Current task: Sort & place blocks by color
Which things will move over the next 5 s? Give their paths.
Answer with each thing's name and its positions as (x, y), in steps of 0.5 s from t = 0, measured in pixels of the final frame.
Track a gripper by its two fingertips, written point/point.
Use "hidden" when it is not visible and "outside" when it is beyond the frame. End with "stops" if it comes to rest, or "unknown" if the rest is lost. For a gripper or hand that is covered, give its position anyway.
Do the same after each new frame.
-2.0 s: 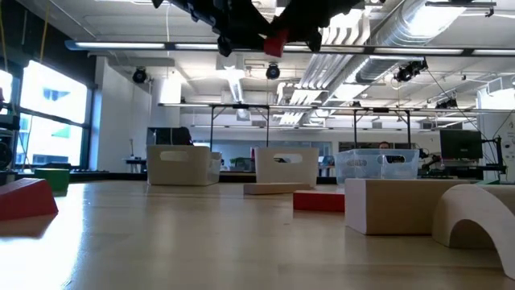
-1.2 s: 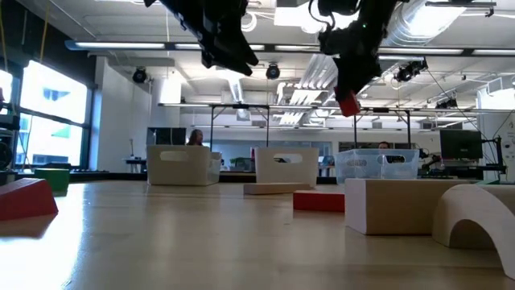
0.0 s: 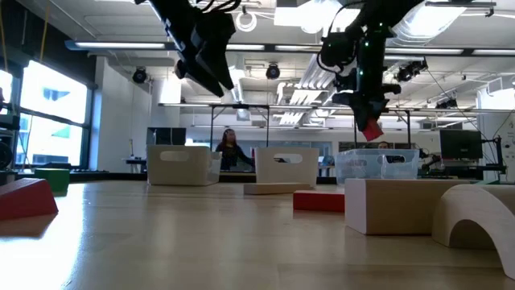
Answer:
small red block: (371, 130) (377, 148) (372, 159) (367, 170) (364, 178) stops
green block: (52, 180) (52, 180) (52, 180) (52, 180) (52, 180) (52, 180) (52, 180) (61, 176) (107, 159) (153, 142) (196, 104)
robot's left gripper: (222, 95)/(231, 90) (202, 105)/(211, 101) (165, 115)/(176, 113) (133, 129)/(139, 130) (101, 123)/(105, 127) (67, 130)/(79, 133) (54, 158)/(72, 160) (49, 178)/(68, 180) (63, 186)/(70, 186) (161, 147)/(167, 142) (204, 107)/(208, 100)
robot's right gripper: (362, 131)/(368, 129) (367, 151)/(372, 149) (366, 165)/(372, 164) (365, 166)/(376, 163) (363, 146)/(374, 145) (361, 132)/(373, 132) (361, 132)/(372, 132) (360, 132)/(372, 132) (356, 130)/(368, 131) (350, 128)/(363, 129) (345, 123)/(358, 126)

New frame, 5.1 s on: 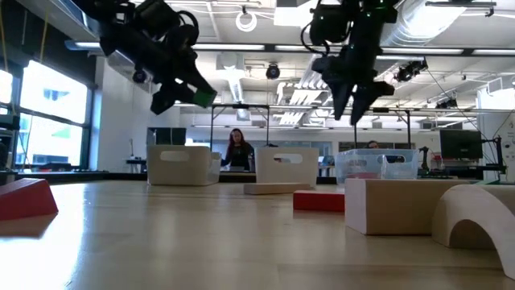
green block: (204, 96) (212, 71) (221, 47) (224, 30) (227, 14) (234, 4) (242, 5) (246, 11) (250, 23) (266, 54) (279, 92)
robot's left gripper: (208, 102)/(211, 94) (222, 72)/(224, 61) (225, 54)/(226, 43) (229, 39)/(229, 27) (233, 26)/(232, 14) (238, 18)/(237, 5) (249, 12)/outside (251, 22)/(249, 4) (251, 36)/(250, 11) (245, 54)/(246, 30) (238, 76)/(242, 55)
robot's right gripper: (337, 120)/(351, 125) (269, 71)/(277, 85) (245, 30)/(249, 43) (238, 13)/(243, 22) (237, 5)/(240, 14) outside/(238, 5) outside/(238, 6) (238, 8)/(239, 12) (243, 26)/(245, 29) (261, 57)/(266, 57) (278, 96)/(283, 97)

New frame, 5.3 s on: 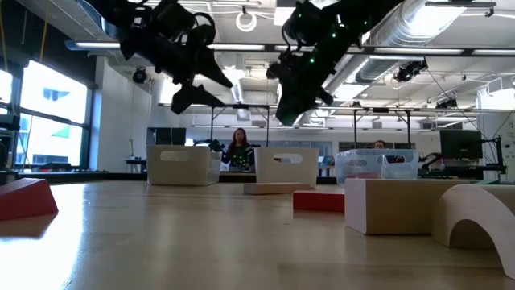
green block: (286, 115) (293, 140) (296, 155) hidden hidden hidden hidden hidden hidden hidden hidden
robot's left gripper: (223, 104)/(231, 88) (204, 125)/(214, 112) (185, 131)/(194, 121) (169, 114)/(176, 104) (161, 93)/(164, 80) (125, 87)/(112, 70) (62, 66)/(24, 35) outside outside outside outside
robot's right gripper: (278, 117)/(284, 119) (287, 151)/(293, 152) (289, 157)/(296, 158) (283, 150)/(297, 152) (275, 119)/(289, 127) (269, 109)/(284, 118) (266, 102)/(281, 114) (271, 104)/(287, 114) (273, 106)/(289, 115) stops

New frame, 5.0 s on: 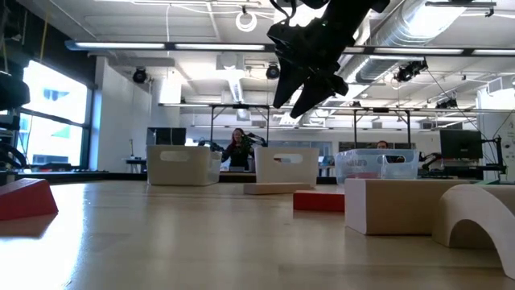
red cube block: hidden hidden (1, 118) (140, 53) (186, 67) (220, 54) (235, 16) (239, 2) (244, 5) (253, 14) (278, 43)
robot's left gripper: outside outside (15, 132)/outside (158, 68)/(158, 52) (196, 78)/(198, 64) (225, 61)/(228, 47) (242, 21)/(242, 6) (245, 5)/outside (246, 8)/outside (247, 23)/outside (246, 27)/(245, 0)
robot's right gripper: (276, 108)/(291, 117) (277, 108)/(292, 117) (272, 96)/(284, 110) (242, 42)/(247, 64) (222, 18)/(227, 37) outside/(233, 10) outside/(241, 9) outside/(243, 3) (235, 0)/(241, 5) (243, 15)/(250, 19) (269, 42)/(276, 43)

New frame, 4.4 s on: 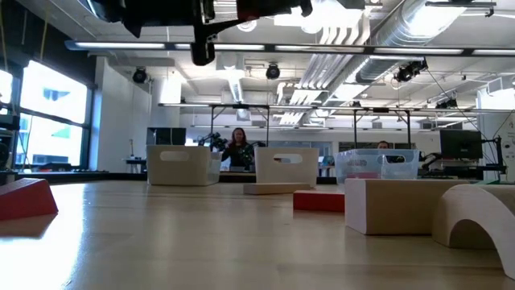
red cube block: (248, 10) (271, 34) (306, 81) (342, 107) (371, 130) (376, 146) (380, 160) (382, 173) (382, 178) stops
robot's left gripper: (246, 19)/outside (246, 27)/outside (244, 39)/(243, 13) (243, 47)/(243, 27) (229, 74)/(234, 66) (225, 76)/(231, 69) (225, 77)/(231, 69) (225, 77)/(231, 69) (214, 84)/(219, 77) (207, 85)/(212, 78) (205, 88)/(210, 81)
robot's right gripper: (241, 11)/(247, 14) (262, 35)/(270, 36) (297, 84)/(305, 84) (340, 120)/(348, 119) (366, 133)/(374, 132) (368, 150)/(377, 149) (372, 156)/(382, 155) (381, 153)/(397, 151) (382, 128)/(398, 127) (409, 117)/(414, 118) (424, 113)/(426, 116)

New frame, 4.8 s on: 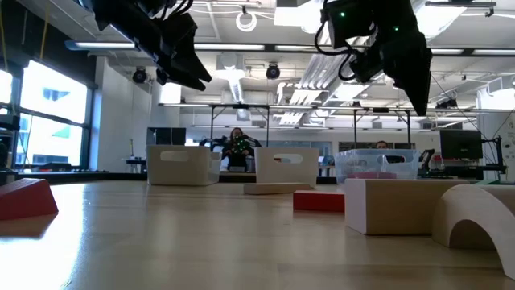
green wedge block: (486, 188) (486, 188) (486, 188) (486, 188) (486, 188) hidden hidden hidden hidden (483, 186) (459, 178)
robot's right gripper: (423, 112)/(424, 115) (430, 121)/(432, 122) (469, 151)/(464, 148) (499, 175)/(489, 172) (508, 197)/(498, 191) (498, 200)/(495, 196) (512, 200)/(506, 195) (502, 202)/(506, 198) (489, 204)/(504, 198) (479, 200)/(495, 194) (474, 201)/(490, 196)

